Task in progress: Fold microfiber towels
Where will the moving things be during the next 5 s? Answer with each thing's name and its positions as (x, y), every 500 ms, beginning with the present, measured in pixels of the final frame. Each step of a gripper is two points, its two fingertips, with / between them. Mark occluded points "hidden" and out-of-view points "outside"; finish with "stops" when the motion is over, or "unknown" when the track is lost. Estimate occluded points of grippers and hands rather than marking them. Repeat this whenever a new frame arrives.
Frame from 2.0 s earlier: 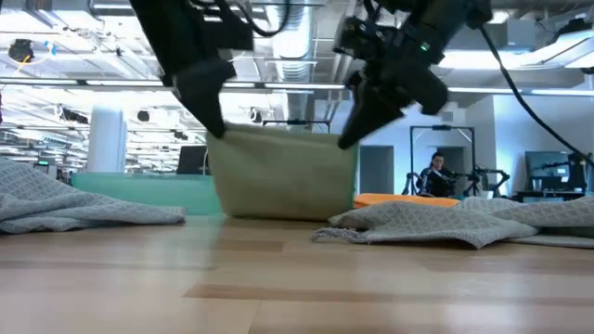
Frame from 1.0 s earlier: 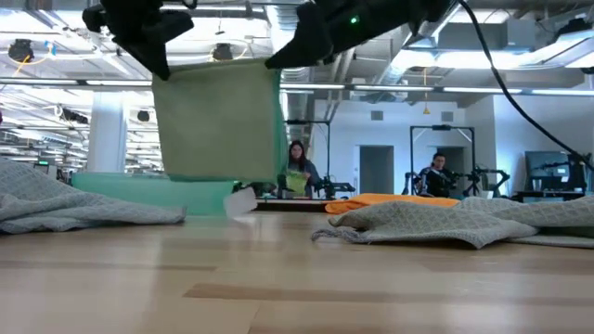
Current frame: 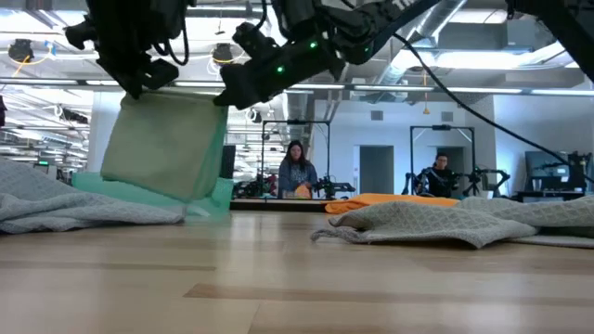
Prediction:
green microfiber towel: (167, 146) (161, 144) (163, 149) (169, 154) (174, 156) (172, 163) (168, 172) (164, 178) (161, 183) (158, 190) (157, 191)
robot's left gripper: (134, 96)/(134, 96) (130, 96)/(130, 96) (131, 111)/(131, 111) (139, 128)/(139, 128) (143, 137)/(143, 137) (132, 134)/(132, 134) (146, 145)/(146, 145) (156, 147)/(157, 148) (158, 152)/(162, 157) (154, 154)/(160, 163) (176, 118)/(182, 122)
robot's right gripper: (216, 100)/(216, 100) (213, 109)/(214, 109) (216, 121)/(217, 121) (224, 123)/(224, 123) (227, 122)/(227, 122) (224, 121)/(226, 120) (224, 120)/(225, 120) (219, 118)/(222, 117) (218, 119)/(222, 118) (223, 111)/(226, 110) (263, 69)/(264, 69)

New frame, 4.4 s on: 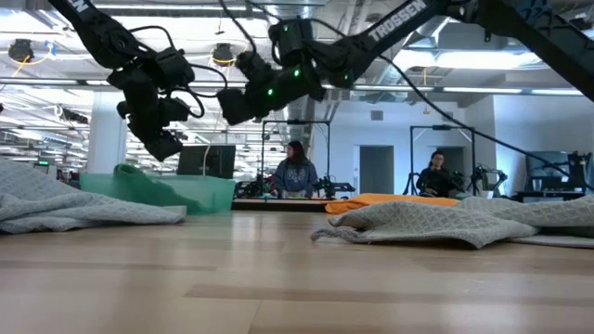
gray waffle towel: (464, 223) (464, 223) (464, 223) (464, 223) (464, 223) (464, 223) (464, 223) (464, 223) (463, 223) (457, 223) (422, 197)
robot's left gripper: (154, 150)/(161, 160) (173, 126)/(180, 132) (195, 102)/(197, 102) (269, 126)/(265, 128) (349, 164)/(346, 169) (368, 201)/(369, 208) (366, 217)/(368, 228) (372, 234)/(375, 248) (353, 249)/(365, 258) (342, 260)/(343, 262) (307, 138)/(307, 138)
robot's right gripper: (221, 115)/(225, 114) (248, 77)/(251, 77) (333, 38)/(332, 39) (390, 1)/(387, 5) (399, 2)/(396, 5) outside outside outside outside outside outside

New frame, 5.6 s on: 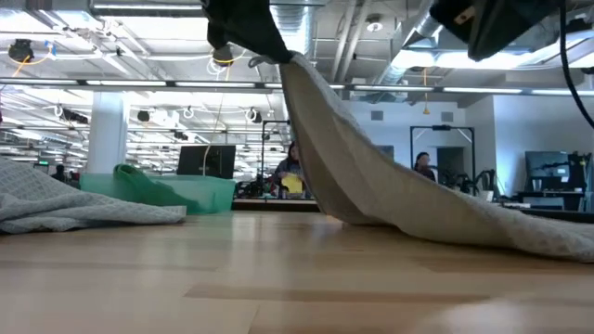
gray waffle towel: (401, 186) (401, 187) (401, 188) (401, 184) (400, 181) (397, 181) (395, 183) (391, 172) (387, 153) (382, 134) (354, 116)
robot's left gripper: (289, 63)/(289, 63) (291, 66)/(291, 66) (293, 62)/(293, 62) (297, 47)/(297, 47) (306, 27)/(306, 27) (306, 27)/(306, 27) (304, 30)/(304, 30) (303, 31)/(303, 31) (277, 54)/(277, 54) (274, 19)/(274, 19) (258, 8)/(258, 8)
robot's right gripper: (481, 55)/(471, 60) (511, 60)/(495, 69) (487, 193)/(474, 193) (481, 192)/(453, 192) (446, 177)/(413, 178) (406, 176)/(391, 183) (409, 239)/(399, 238) (401, 237)/(400, 237) (430, 117)/(429, 118) (435, 25)/(435, 26) (421, 24)/(421, 24)

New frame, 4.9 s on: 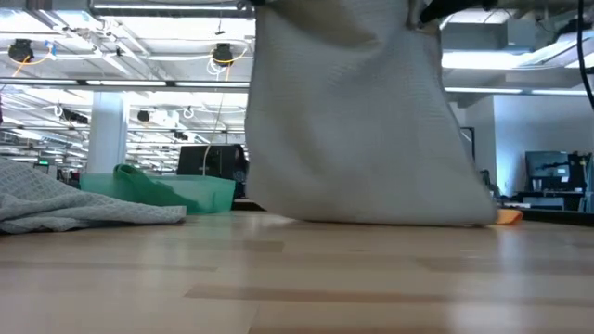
gray waffle towel: (357, 117) (342, 114) (339, 132) (338, 156) (345, 176) (347, 181) (351, 191) (355, 200) (357, 204) (359, 208) (360, 213)
robot's left gripper: (261, 6)/(261, 6) (244, 32)/(244, 32) (240, 69)/(240, 69) (196, 103)/(196, 103) (147, 124)/(147, 124) (135, 127)/(135, 127) (179, 176)/(179, 177) (207, 169)/(207, 169) (218, 184)/(218, 184) (219, 190)/(221, 191) (219, 186)/(227, 193)
robot's right gripper: (422, 20)/(422, 20) (404, 18)/(405, 18) (412, 58)/(413, 58) (450, 91)/(450, 91) (528, 147)/(526, 147) (544, 148)/(542, 148) (491, 177)/(490, 176) (459, 180)/(459, 180) (451, 179)/(451, 179) (446, 184)/(446, 181) (439, 187)/(441, 179)

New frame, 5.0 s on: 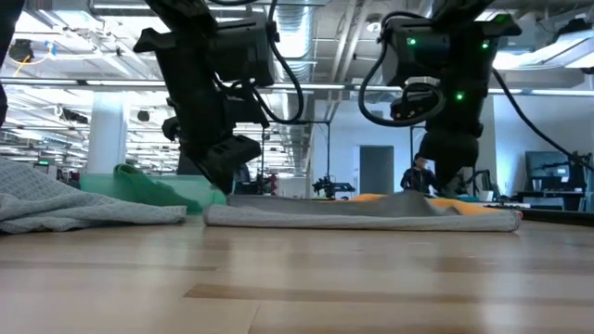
gray waffle towel: (360, 213) (360, 216) (359, 216) (359, 216) (358, 216) (365, 208) (380, 199) (396, 198) (403, 194) (409, 190) (415, 191)
robot's left gripper: (219, 186)/(227, 193) (223, 172)/(232, 181) (228, 195)/(225, 207) (227, 220)/(223, 236) (217, 224)/(217, 225) (295, 162)/(295, 162) (362, 133)/(362, 133) (418, 140)/(418, 140) (421, 117)/(421, 117) (401, 102)/(401, 102) (430, 115)/(430, 115)
robot's right gripper: (439, 187)/(441, 179) (456, 192)/(450, 182) (491, 193)/(469, 181) (491, 193)/(470, 181) (503, 188)/(482, 177) (498, 155)/(478, 144) (483, 60)/(470, 69) (491, 75)/(478, 83) (495, 90)/(481, 95) stops

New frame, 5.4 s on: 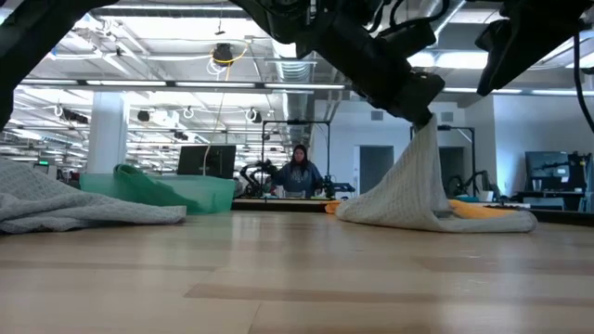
gray waffle towel: (420, 193) (427, 197) (435, 215) (435, 215) (435, 215) (402, 215) (360, 214) (352, 214) stops
robot's left gripper: (430, 116)/(431, 117) (429, 123)/(440, 127) (392, 157)/(401, 164) (376, 197)/(382, 203) (367, 214)/(375, 222) (298, 222)/(300, 231) (297, 173)/(297, 179) (297, 164)/(292, 172) (299, 198)/(299, 210) (289, 222)/(293, 235) (284, 232)/(284, 233)
robot's right gripper: (493, 88)/(480, 94) (494, 88)/(479, 94) (494, 88)/(480, 94) (494, 88)/(479, 94) (493, 87)/(479, 93) (494, 87)/(479, 93) (494, 86)/(475, 91) (451, 148)/(424, 142) (423, 201)/(401, 187) (416, 228)/(397, 212) (421, 242)/(407, 229)

